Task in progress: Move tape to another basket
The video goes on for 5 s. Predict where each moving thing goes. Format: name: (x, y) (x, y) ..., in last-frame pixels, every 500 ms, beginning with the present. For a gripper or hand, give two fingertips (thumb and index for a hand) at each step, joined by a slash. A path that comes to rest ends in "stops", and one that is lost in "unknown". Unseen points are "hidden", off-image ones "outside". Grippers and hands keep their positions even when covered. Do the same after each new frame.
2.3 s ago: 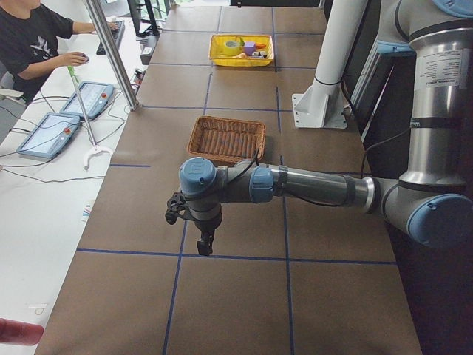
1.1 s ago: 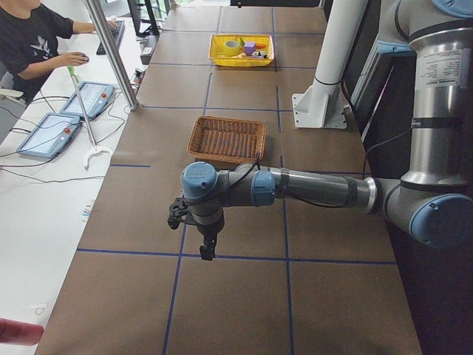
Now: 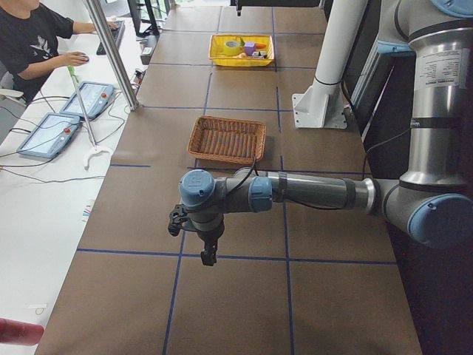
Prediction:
hand on the left: (80, 54)/(88, 58) (56, 38)/(59, 39) (32, 22)/(29, 20) (13, 9)/(5, 4) (18, 8)/(9, 2) (25, 8)/(21, 6) (31, 9)/(33, 9) (33, 8)/(38, 10) (30, 6)/(36, 9) (27, 5)/(33, 7) (23, 5)/(28, 5)
robot's left gripper: (214, 260)/(220, 234) (213, 261)/(220, 234) (212, 258)/(217, 232) (210, 255)/(215, 229) (210, 254)/(214, 228) (210, 254)/(214, 227) (210, 253)/(214, 227) (210, 254)/(214, 228) (210, 250)/(214, 223) (208, 236)/(213, 209) (206, 199)/(210, 173)
robot's right gripper: (238, 16)/(237, 11) (233, 28)/(230, 22) (228, 42)/(225, 36) (228, 44)/(224, 38) (231, 43)/(225, 38) (231, 45)/(226, 41) (231, 46)/(227, 44) (228, 40)/(226, 39) (227, 34)/(226, 34) (231, 40)/(230, 40) (235, 55)/(235, 55)

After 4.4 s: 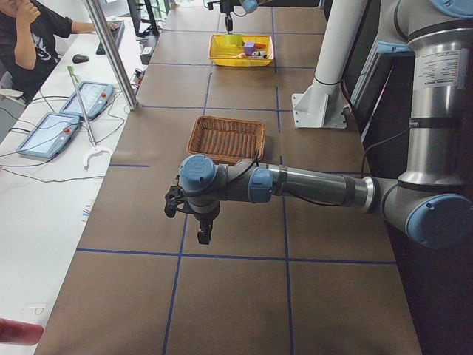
yellow tape roll: (231, 41) (235, 49) (239, 52) (243, 47) (247, 42) (251, 36) (255, 30) (257, 27) (257, 26) (257, 26) (255, 29)
hand on the left: (28, 4)/(34, 7) (24, 5)/(29, 6) (20, 5)/(25, 4) (20, 4)/(24, 2) (21, 6)/(26, 5) (25, 9)/(30, 10) (28, 12)/(35, 15) (40, 22)/(46, 27) (59, 42)/(64, 47) (69, 52)/(73, 57) (69, 52)/(73, 57)
robot's left gripper: (209, 240)/(213, 214) (206, 207)/(210, 182) (210, 154)/(212, 130) (213, 115)/(217, 93) (230, 68)/(228, 46) (245, 39)/(241, 17) (253, 34)/(249, 12) (255, 31)/(251, 10) (255, 28)/(253, 12) (254, 22)/(253, 17) (255, 20)/(254, 16)
robot's right gripper: (230, 38)/(230, 38) (233, 52)/(233, 52) (241, 55)/(241, 56) (243, 52)/(244, 54) (244, 47)/(244, 49) (249, 39)/(249, 42) (254, 38)/(254, 41) (257, 39)/(258, 42) (258, 38)/(258, 41) (256, 37)/(257, 41) (255, 27)/(257, 44)

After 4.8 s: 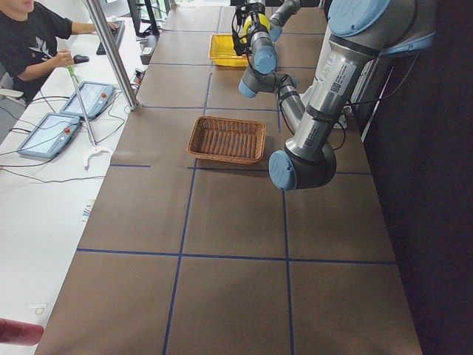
yellow tape roll: (256, 26) (253, 36) (249, 46) (247, 63) (247, 89) (244, 113) (234, 122) (229, 131) (228, 140) stops
robot's left gripper: (254, 21)/(253, 16) (256, 17)/(256, 13) (251, 34)/(251, 29) (242, 62)/(242, 57) (241, 92)/(241, 88) (244, 106)/(244, 104) (234, 115)/(234, 113) (228, 126)/(227, 123) (229, 134)/(229, 132) (230, 138)/(230, 129) (219, 123)/(219, 108)
robot's right gripper: (255, 32)/(256, 44) (256, 27)/(258, 44) (256, 27)/(257, 42) (244, 31)/(246, 42) (240, 34)/(242, 41) (240, 34)/(242, 41) (240, 34)/(242, 40) (240, 35)/(243, 41) (240, 35)/(243, 41) (240, 35)/(242, 41) (236, 34)/(239, 40)

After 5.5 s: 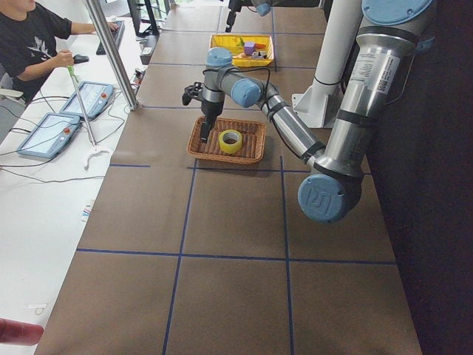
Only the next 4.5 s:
hand on the left: (69, 52)/(72, 57) (72, 53)/(78, 56) (75, 54)/(83, 56) stops
robot's left gripper: (203, 146)/(211, 132) (188, 196)/(200, 178) (185, 244)/(196, 219) (202, 256)/(211, 229) (207, 256)/(215, 229) (209, 257)/(217, 230) (212, 259)/(221, 232) stops
robot's right gripper: (226, 32)/(228, 31) (234, 17)/(232, 12) outside outside outside stops

